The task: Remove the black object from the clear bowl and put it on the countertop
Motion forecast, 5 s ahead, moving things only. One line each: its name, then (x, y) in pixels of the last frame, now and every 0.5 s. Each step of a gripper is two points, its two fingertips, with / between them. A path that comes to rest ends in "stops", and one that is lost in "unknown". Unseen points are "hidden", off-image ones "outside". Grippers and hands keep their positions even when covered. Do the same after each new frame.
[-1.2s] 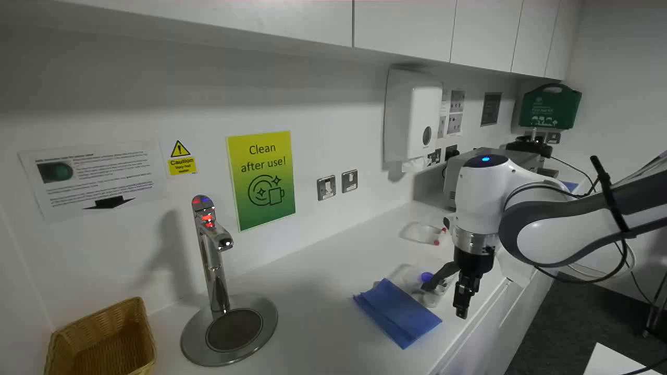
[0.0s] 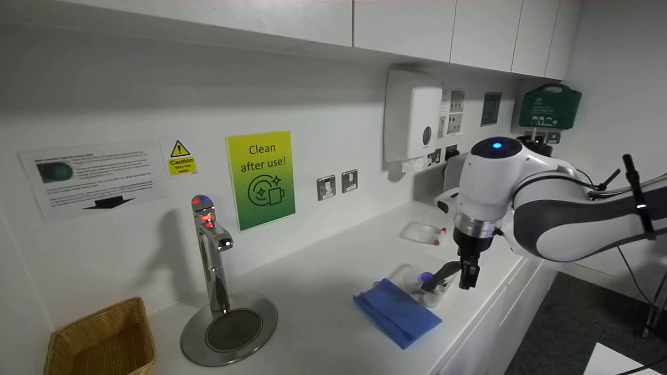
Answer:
gripper: (460, 255)/(462, 286) (445, 252)/(459, 282) (446, 255)/(469, 282) (451, 252)/(475, 277) (446, 241)/(466, 268) (445, 243)/(464, 270) (445, 249)/(464, 275) (438, 247)/(459, 272) (425, 247)/(444, 272) (422, 257)/(432, 273) (426, 264)/(427, 266)

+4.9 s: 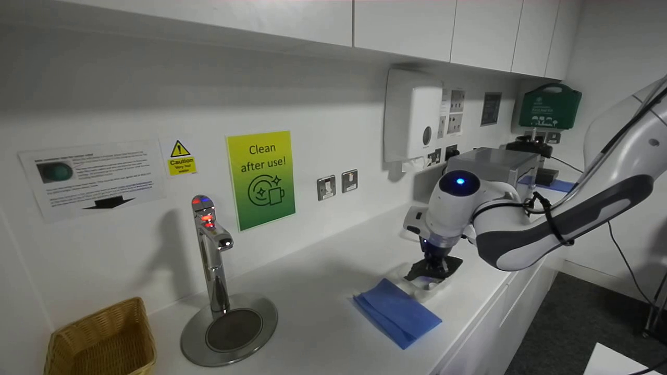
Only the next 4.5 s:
black flat piece: (435, 269) (432, 254) (434, 224) (432, 205) (415, 224) (401, 242) (397, 251) (395, 256) stops
gripper: (426, 264)/(427, 267) (425, 251)/(426, 253) (426, 221)/(427, 223) (428, 194)/(428, 195) (408, 224)/(408, 225) (396, 231)/(397, 241) (390, 231)/(391, 254) (380, 247)/(382, 272) (414, 254)/(415, 280) (450, 245)/(456, 272)

